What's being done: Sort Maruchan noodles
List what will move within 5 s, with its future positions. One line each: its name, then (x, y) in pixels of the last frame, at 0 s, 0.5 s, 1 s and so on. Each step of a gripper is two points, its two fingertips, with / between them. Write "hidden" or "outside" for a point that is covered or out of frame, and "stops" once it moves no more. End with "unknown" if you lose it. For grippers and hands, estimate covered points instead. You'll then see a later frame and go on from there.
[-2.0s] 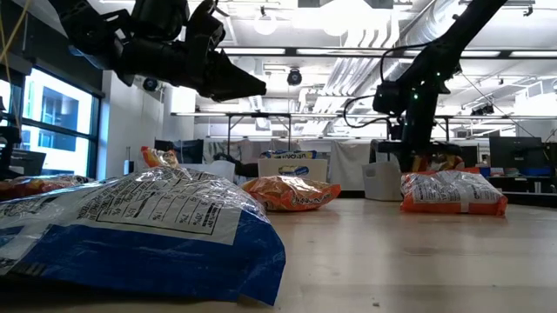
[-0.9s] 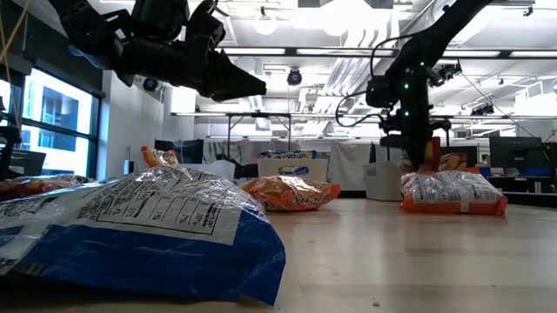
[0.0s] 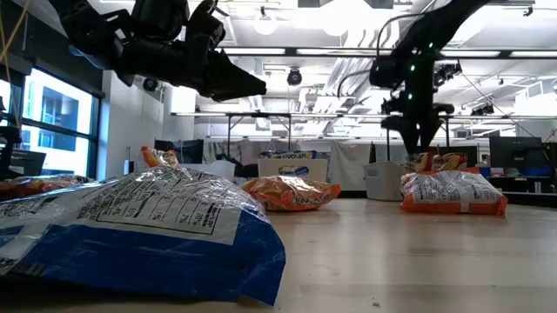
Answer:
orange chicken ramen packet: (453, 193) (453, 193) (453, 193) (453, 193) (453, 193) (453, 193) (453, 193) (458, 193) (466, 194) stops
robot's left gripper: (266, 90)/(266, 85) (266, 90)/(266, 85) (286, 91)/(286, 84) (360, 140)/(369, 129) (398, 174)/(418, 162) (411, 178)/(431, 169) (409, 179)/(430, 171) (419, 192)/(440, 185) (432, 195)/(436, 194) (384, 168)/(384, 168) (322, 116)/(322, 116)
robot's right gripper: (411, 154)/(422, 150) (427, 108)/(433, 107) (399, 108)/(399, 108) (399, 110)/(399, 110) (400, 103)/(400, 103) (400, 103)/(400, 103) (400, 102)/(400, 102) (399, 102)/(399, 102) (397, 102)/(397, 102) (429, 148)/(435, 152) (463, 178)/(493, 187)

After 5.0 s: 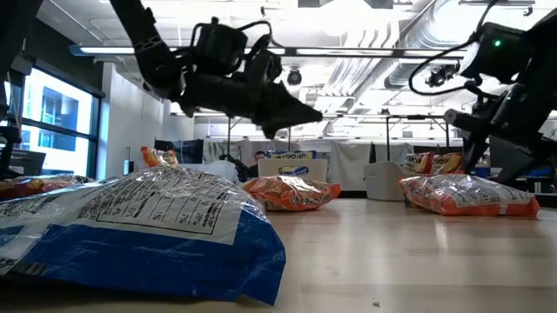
orange chicken ramen packet: (467, 195) (463, 197) (455, 197) (451, 197) (451, 198) (454, 198) stops
blue soy sauce ramen packet: (447, 196) (437, 196) (400, 196) (384, 196) (383, 196) (383, 196) (372, 185) (364, 171) (367, 164) (360, 163) (363, 153)
robot's left gripper: (322, 116)/(322, 116) (316, 120)/(316, 120) (317, 120)/(317, 120) (329, 127)/(331, 128) (373, 167)/(381, 174) (367, 191)/(375, 200) (375, 203)/(376, 203) (363, 133)/(363, 133) (364, 124)/(364, 124) (364, 123)/(364, 123) (364, 111)/(364, 111)
robot's right gripper: (463, 178)/(493, 187) (445, 193)/(473, 201) (425, 190)/(425, 191) (394, 171)/(394, 171) (391, 168)/(391, 168) (389, 163)/(389, 163) (383, 152)/(385, 154) (397, 119)/(399, 126) (385, 136)/(387, 136) (369, 147)/(373, 147) (368, 159)/(372, 159)

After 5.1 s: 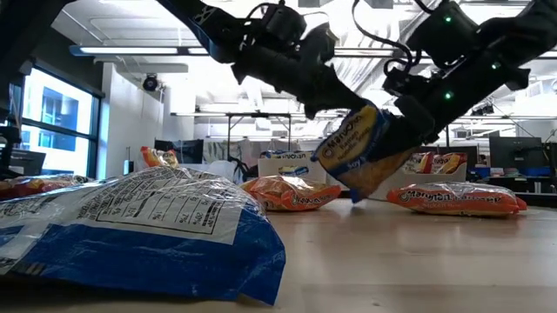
blue soy sauce ramen packet: (364, 151) (345, 121) (335, 95) (333, 91) (328, 90) (308, 101) (287, 123) (292, 133) (297, 143) (292, 151) (285, 157)
robot's left gripper: (363, 104)/(363, 104) (323, 88)/(323, 84) (312, 82)/(311, 73) (320, 81)/(321, 73) (325, 78)/(325, 76) (298, 89)/(298, 89) (274, 130)/(274, 130) (286, 142)/(286, 141) (293, 133)/(293, 133) (290, 146)/(291, 146) (283, 150)/(283, 150)
robot's right gripper: (368, 159)/(371, 160) (348, 130)/(350, 132) (337, 105)/(337, 107) (335, 99)/(335, 102) (335, 100)/(336, 103) (338, 104)/(341, 107) (344, 106)/(345, 108) stops

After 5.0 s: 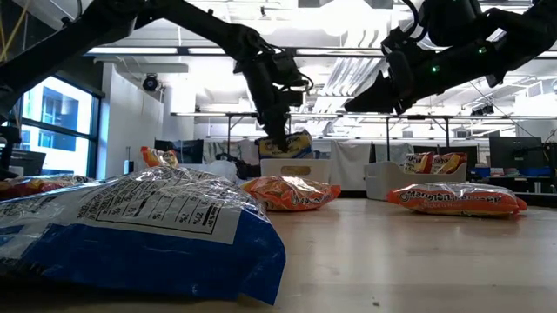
blue soy sauce ramen packet: (285, 157) (288, 163) (292, 170) stops
robot's left gripper: (283, 150)/(283, 150) (284, 155)/(286, 155) (293, 151)/(294, 152) (293, 129)/(293, 128) (292, 164)/(292, 164) (295, 170)/(295, 170) (300, 149)/(300, 149) (273, 139)/(273, 139) (271, 140)/(271, 140) (272, 145)/(272, 145) (272, 150)/(272, 150)
robot's right gripper: (345, 109)/(345, 109) (345, 109)/(345, 109) (345, 109)/(345, 109) (347, 115)/(347, 115) (347, 113)/(347, 113) (347, 114)/(348, 114) (349, 123)/(352, 126) (311, 141)/(318, 145) (305, 156)/(309, 158) (305, 154)/(306, 154) (306, 161)/(306, 161)

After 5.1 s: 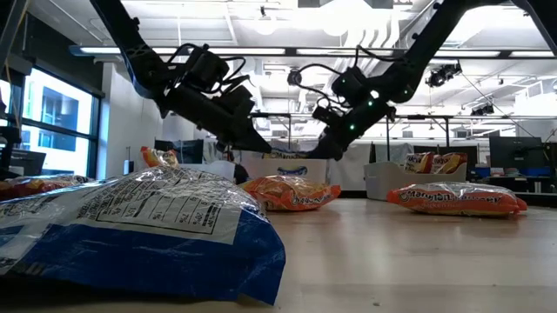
orange chicken ramen packet: hidden hidden hidden hidden hidden hidden hidden hidden (544, 168) (523, 146) (512, 203)
robot's left gripper: (272, 150)/(272, 150) (271, 150)/(271, 150) (271, 150)/(271, 150) (279, 148)/(279, 148) (291, 136)/(291, 136) (291, 137)/(291, 137) (292, 134)/(292, 134) (293, 131)/(293, 131) (295, 129)/(295, 129) (320, 79)/(319, 76) (323, 98)/(321, 90)
robot's right gripper: (307, 164)/(307, 164) (304, 163)/(306, 159) (323, 114)/(326, 112) (386, 114)/(386, 114) (483, 117)/(483, 117) outside outside outside outside (488, 59)/(488, 59) (521, 89)/(513, 100)

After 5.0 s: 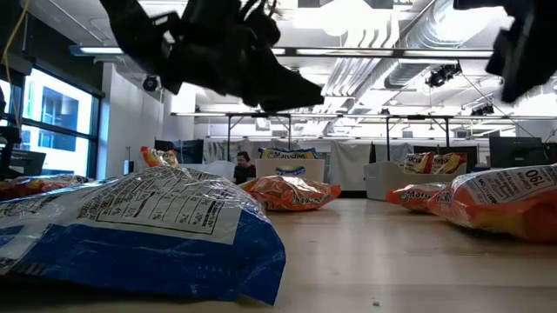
orange chicken ramen packet: (512, 203) (513, 204) (504, 176) (479, 105) (391, 79) (352, 63) (332, 47) (328, 35) (327, 36) (326, 39) (319, 60)
robot's left gripper: (323, 98)/(321, 90) (327, 130)/(327, 125) (328, 130)/(327, 125) (324, 100)/(319, 92) (310, 39)/(294, 30) (323, 44)/(307, 35) (322, 40)/(311, 25) (329, 37)/(320, 29) (324, 31)/(317, 34) (321, 33)/(313, 34) (309, 49)/(305, 50)
robot's right gripper: (521, 89)/(513, 100) (554, 168)/(503, 158) outside/(536, 194) (473, 101)/(473, 101) (384, 57)/(384, 57) (352, 36)/(352, 36) (344, 33)/(344, 33) (342, 20)/(342, 20) (343, 22)/(343, 22) (344, 24)/(344, 24) (334, 39)/(333, 40)

